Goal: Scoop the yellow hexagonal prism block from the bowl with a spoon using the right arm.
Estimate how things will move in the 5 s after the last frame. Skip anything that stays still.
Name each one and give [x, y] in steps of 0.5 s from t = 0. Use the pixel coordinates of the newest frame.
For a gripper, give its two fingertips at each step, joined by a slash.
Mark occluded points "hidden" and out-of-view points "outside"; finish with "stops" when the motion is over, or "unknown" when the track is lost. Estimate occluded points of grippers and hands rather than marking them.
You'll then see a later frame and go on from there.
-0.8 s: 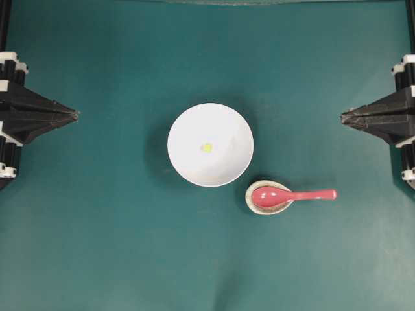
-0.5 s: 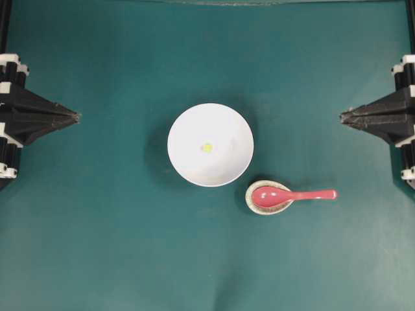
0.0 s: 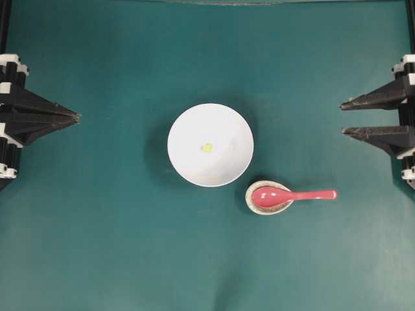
red spoon: [290, 196] [290, 196] [290, 196] [290, 196] [290, 196] [290, 196] [290, 196] [290, 197] [289, 199] [281, 191] [263, 162]
robot's right gripper: [350, 142]/[347, 94] [334, 144]/[332, 101] [304, 160]/[303, 125] [295, 191]/[292, 158] [299, 208]/[296, 175] [301, 209]/[298, 178] [302, 209]/[299, 178] [302, 209]/[299, 178] [302, 209]/[299, 188] [301, 204]/[298, 181] [280, 173]/[280, 149]

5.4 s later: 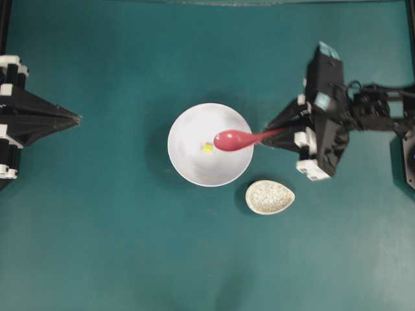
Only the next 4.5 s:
red spoon: [248, 138] [240, 143] [240, 145] [232, 146] [213, 142] [204, 135] [207, 127] [217, 120] [229, 113] [239, 108]
yellow hexagonal block: [207, 148] [207, 148] [207, 148] [204, 147] [188, 141] [184, 136] [184, 128] [193, 120] [205, 112] [214, 106]
robot's right gripper: [263, 146]/[266, 124] [251, 148]/[255, 128] [249, 151]/[254, 131] [240, 151]/[246, 132] [218, 144]/[224, 125] [209, 139]/[215, 119] [215, 134]/[220, 114] [242, 122]/[247, 99] [254, 118]/[258, 94] [254, 118]/[258, 94]

